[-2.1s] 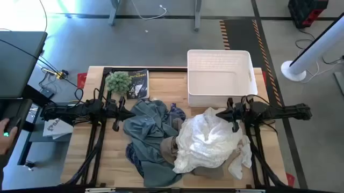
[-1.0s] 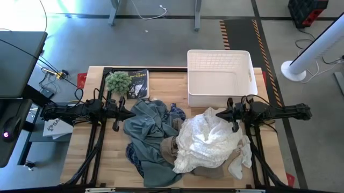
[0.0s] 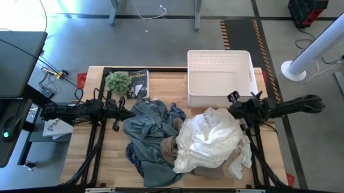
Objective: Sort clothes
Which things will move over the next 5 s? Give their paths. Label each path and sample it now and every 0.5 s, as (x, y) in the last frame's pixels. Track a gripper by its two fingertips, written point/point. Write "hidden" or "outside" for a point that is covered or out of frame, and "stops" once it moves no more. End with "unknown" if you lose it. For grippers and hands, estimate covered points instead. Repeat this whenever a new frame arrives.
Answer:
white textured garment: (207, 140) (207, 140) (207, 140) (207, 140) (207, 140) (207, 140) (207, 140) (207, 140) (207, 141) (202, 133) (205, 99)
left gripper: (135, 115)/(135, 115) (135, 115)/(135, 115) (135, 115)/(135, 115) (136, 113)/(136, 113) (136, 110)/(136, 111) (135, 107)/(135, 109) stops
right gripper: (228, 109)/(228, 110) (243, 109)/(243, 110) (250, 117)/(250, 118) (216, 140)/(217, 141) (199, 157)/(200, 158) (193, 156)/(194, 161) (200, 146)/(202, 157) (203, 143)/(204, 152) (201, 147)/(202, 149) (201, 130)/(202, 133) (218, 74)/(219, 76)

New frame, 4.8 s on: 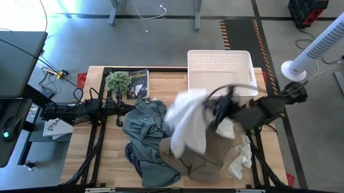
white textured garment: (197, 120) (216, 67) (230, 53) (216, 68) (215, 79) (215, 83) stops
right gripper: (205, 104)/(206, 106) (239, 29)/(238, 31) (244, 16)/(242, 17) (216, 42)/(214, 44) (213, 58)/(211, 61) (220, 57)/(211, 64) (217, 96)/(213, 109) (214, 139)/(217, 152) (224, 156)/(234, 166) (229, 162)/(237, 169) (231, 165)/(236, 169)

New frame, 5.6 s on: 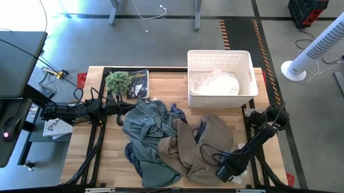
white sock: (240, 164) (217, 143) (220, 96) (215, 75) (204, 78) (198, 77) stops
right gripper: (233, 169)/(235, 170) (214, 144)/(216, 145) (219, 97)/(219, 98) (217, 72)/(217, 75) (215, 75)/(211, 87) (219, 93)/(216, 105) (223, 118)/(224, 132) (220, 139)/(225, 152) (218, 146)/(225, 158) (215, 144)/(222, 157) (211, 135)/(216, 149)

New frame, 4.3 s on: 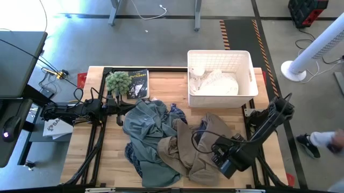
brown trousers: (197, 150) (198, 149) (197, 148) (196, 147) (194, 134) (192, 118) (199, 106) (213, 96) (226, 87) stops
right gripper: (217, 147)/(225, 160) (212, 138)/(219, 152) (209, 134)/(213, 145) (206, 138)/(207, 142) (207, 126)/(208, 128) (208, 109)/(209, 112) (210, 91)/(211, 93) (212, 72)/(211, 74) (214, 52)/(212, 54) (205, 63)/(203, 66) (211, 53)/(204, 60)

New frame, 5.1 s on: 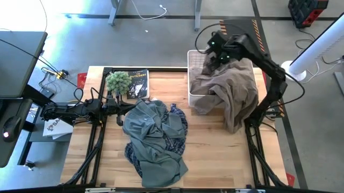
brown trousers: (226, 87) (226, 86) (226, 86) (225, 85) (222, 84) (220, 83) (219, 84) (219, 85) (219, 83) (219, 80) (219, 79)
right gripper: (213, 49)/(205, 57) (213, 88)/(211, 100) (216, 102)/(217, 112) (220, 79)/(220, 81) (209, 74)/(208, 76) (203, 69)/(200, 74) (218, 75)/(214, 86) (219, 111)/(220, 124) (216, 104)/(218, 113) (214, 84)/(214, 89) (213, 87)/(212, 92)

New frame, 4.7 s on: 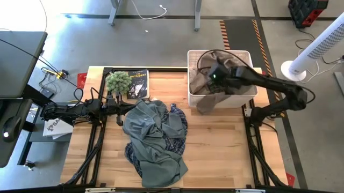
right gripper: (213, 77)/(212, 79) (213, 94)/(212, 100) (213, 111)/(212, 122) (212, 117)/(212, 132) (210, 108)/(210, 123) (208, 98)/(208, 115) (211, 80)/(209, 96) (210, 71)/(208, 82) (210, 71)/(208, 81) (216, 62)/(210, 75) (214, 62)/(210, 74)

